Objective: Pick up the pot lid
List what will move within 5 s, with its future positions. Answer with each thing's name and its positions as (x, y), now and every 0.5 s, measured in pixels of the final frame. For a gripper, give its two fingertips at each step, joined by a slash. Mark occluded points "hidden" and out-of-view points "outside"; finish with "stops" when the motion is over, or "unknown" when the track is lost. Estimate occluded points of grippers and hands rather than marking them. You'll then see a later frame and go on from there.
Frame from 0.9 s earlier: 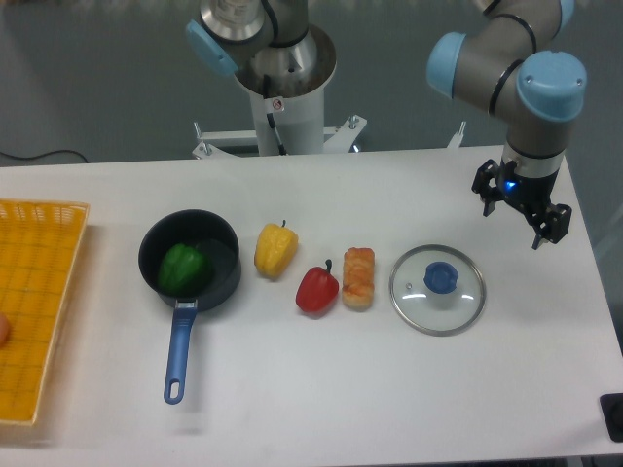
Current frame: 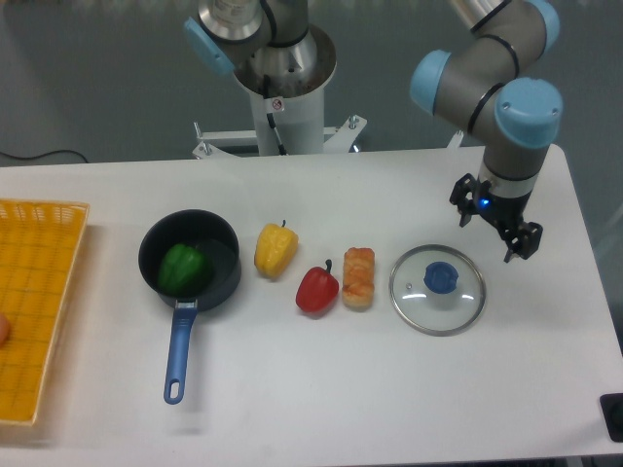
gripper: (511, 255)/(469, 223) (480, 272)/(438, 241) (466, 288)/(429, 253) (463, 292)/(426, 257) (458, 297)/(422, 262) (456, 299)/(421, 263) (454, 297)/(424, 267) (451, 295)/(426, 269) (450, 294)/(427, 271) (450, 293)/(428, 271) (454, 288)/(431, 266)

